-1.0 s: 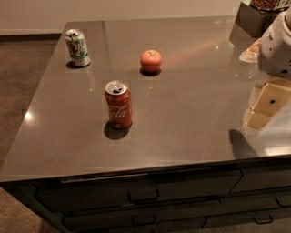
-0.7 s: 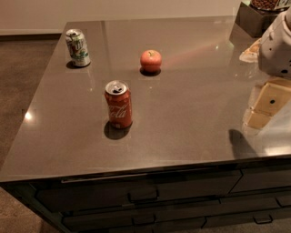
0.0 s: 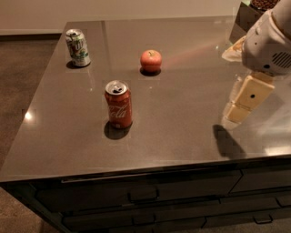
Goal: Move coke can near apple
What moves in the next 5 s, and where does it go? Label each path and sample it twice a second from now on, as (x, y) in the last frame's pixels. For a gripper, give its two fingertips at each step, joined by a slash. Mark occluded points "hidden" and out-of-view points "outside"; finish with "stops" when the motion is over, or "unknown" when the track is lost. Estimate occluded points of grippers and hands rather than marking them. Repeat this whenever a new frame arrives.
red Coca-Cola can: (119, 104) (119, 104) (119, 104) (119, 104) (119, 104) (119, 104) (119, 104) (120, 103) (126, 94) (137, 79) (148, 66)
robot gripper: (227, 126)/(223, 56) (195, 120)/(192, 51) (167, 120)/(164, 54) (146, 122)/(143, 59) (134, 124)/(131, 63) (122, 125)/(120, 67) (112, 122)/(110, 74) (111, 109)/(109, 85) (117, 98)/(115, 75) (127, 79)/(128, 59) (136, 64)/(140, 46)

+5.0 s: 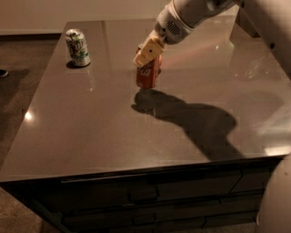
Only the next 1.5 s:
red Coca-Cola can: (148, 66) (155, 61) (159, 63) (161, 66)
robot gripper: (136, 64)/(140, 46) (143, 59)/(147, 43) (148, 60)/(152, 45) (151, 64)/(155, 48)

